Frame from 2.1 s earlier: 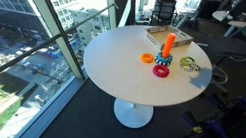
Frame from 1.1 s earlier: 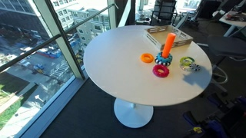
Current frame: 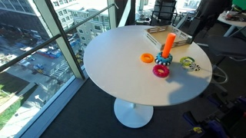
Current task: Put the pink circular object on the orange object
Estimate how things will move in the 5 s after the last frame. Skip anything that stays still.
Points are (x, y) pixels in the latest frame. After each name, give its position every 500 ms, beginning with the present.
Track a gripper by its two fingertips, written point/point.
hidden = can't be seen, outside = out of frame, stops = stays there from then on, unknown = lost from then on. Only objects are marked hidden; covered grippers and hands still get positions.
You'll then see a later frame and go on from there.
pink ring: (161, 71) (161, 71) (161, 71) (161, 71) (161, 71) (161, 71) (161, 71) (161, 71) (162, 69) (164, 62) (167, 50)
gripper: (201, 38)/(190, 43) (190, 48)/(178, 52) (188, 49)/(176, 53) (185, 56)/(174, 61) (180, 60)/(170, 65) (176, 64)/(165, 68) (173, 66)/(163, 70) (169, 68)/(164, 70) (167, 67)/(164, 68) (170, 60)/(167, 62) (174, 48)/(171, 50)

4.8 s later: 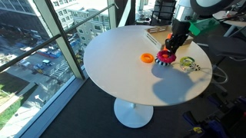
pink ring: (166, 57) (169, 41) (172, 31) (177, 27) (176, 29) (175, 31) (174, 32) (173, 33) (172, 35) stops
gripper: (173, 54)/(169, 55) (176, 39)/(172, 41) (179, 28)/(175, 29) (185, 25)/(181, 26) (183, 27)/(179, 28) (182, 30)/(178, 31) (181, 31)/(177, 32) (180, 32)/(177, 33) (184, 30)/(174, 32) (186, 29)/(174, 31) (189, 27)/(177, 29)

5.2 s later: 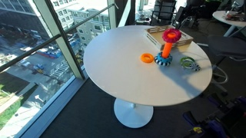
pink ring: (171, 36) (172, 36) (172, 36) (172, 36) (172, 36) (172, 36) (172, 36) (169, 42) (166, 54) stops
gripper: (190, 27)/(178, 29) (190, 28)/(178, 30) (190, 31)/(178, 33) (189, 30)/(177, 32) (189, 25)/(176, 27) (187, 25)/(175, 27) (185, 27)/(173, 29) (182, 30)/(170, 32) (179, 30)/(168, 32) (182, 31)/(170, 34) (190, 31)/(178, 35)

